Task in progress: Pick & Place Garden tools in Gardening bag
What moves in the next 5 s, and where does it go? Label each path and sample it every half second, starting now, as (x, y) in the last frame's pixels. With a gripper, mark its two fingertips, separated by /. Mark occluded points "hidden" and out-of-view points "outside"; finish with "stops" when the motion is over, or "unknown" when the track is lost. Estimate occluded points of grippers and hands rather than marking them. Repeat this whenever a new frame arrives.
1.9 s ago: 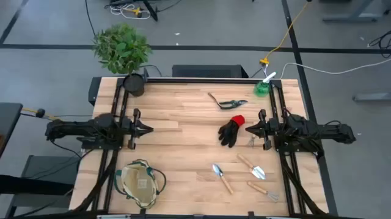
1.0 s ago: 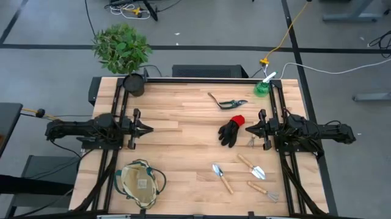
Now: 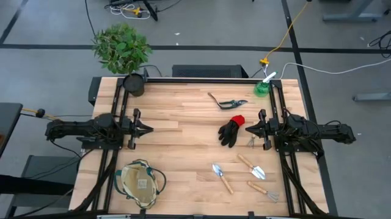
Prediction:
robot's right gripper: (246, 130)/(246, 129) (246, 130)/(246, 129) (246, 130)/(246, 129) (246, 130)/(246, 129) (246, 130)/(246, 129) (245, 127)/(245, 127) (245, 127)/(245, 127) (247, 126)/(247, 126) (250, 123)/(250, 123) (257, 114)/(257, 114) (262, 108)/(262, 108)

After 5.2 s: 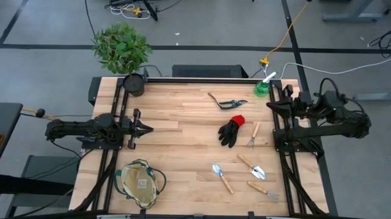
robot's right gripper: (266, 104)/(266, 104) (270, 100)/(270, 100) (267, 102)/(267, 102) (267, 101)/(267, 101) (267, 99)/(267, 99) (267, 96)/(267, 96) (269, 82)/(269, 82) (269, 72)/(269, 72) (267, 65)/(268, 65) (266, 62)/(266, 62) (263, 61)/(265, 60)

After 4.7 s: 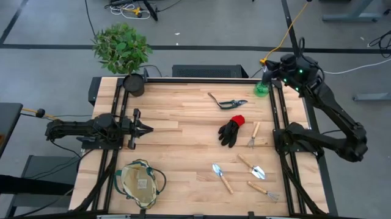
robot's right gripper: (265, 61)/(266, 61) (264, 58)/(266, 58) (266, 51)/(272, 52) (262, 58)/(271, 62) (261, 63)/(271, 68) (260, 72)/(271, 74) (260, 88)/(272, 87) (263, 92)/(274, 90) (263, 93)/(274, 91) (265, 88)/(277, 87) (262, 89)/(274, 88)

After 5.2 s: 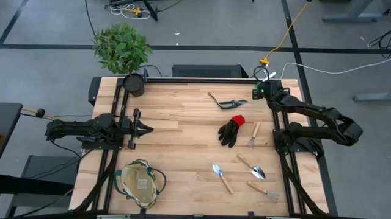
robot's right gripper: (263, 88)/(274, 87) (264, 87)/(274, 87) (263, 85)/(273, 86) (264, 85)/(274, 85) (263, 84)/(272, 85) (263, 83)/(272, 85) (264, 83)/(270, 84) (266, 84)/(267, 84) (266, 84)/(266, 84) (263, 85)/(263, 85) (254, 83)/(254, 83)

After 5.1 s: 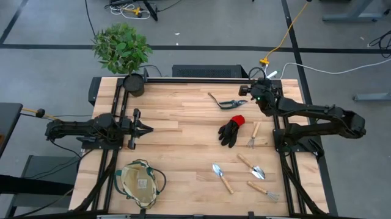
robot's right gripper: (253, 79)/(253, 79) (257, 63)/(257, 63) (259, 58)/(259, 58) (259, 74)/(266, 75) (250, 74)/(258, 78) (261, 70)/(270, 74) (267, 71)/(276, 77) (270, 73)/(277, 79) (268, 73)/(275, 80) (266, 74)/(273, 80) (267, 75)/(272, 80)

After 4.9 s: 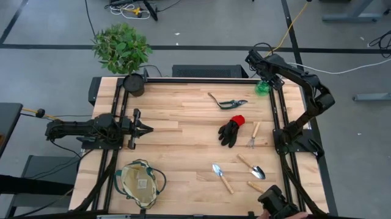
green spray bottle: (265, 86) (265, 86) (265, 86) (264, 85) (261, 81) (256, 74) (249, 67) (241, 64) (228, 72) (216, 86) (212, 104)
robot's right gripper: (266, 75)/(272, 80) (268, 76)/(270, 79) (268, 77)/(270, 78) (268, 77)/(269, 78) (268, 74)/(270, 75) (262, 65)/(264, 66) (256, 56)/(257, 56) (247, 56)/(248, 55) (234, 67)/(235, 65) (224, 79)/(225, 78) (219, 102)/(219, 100)

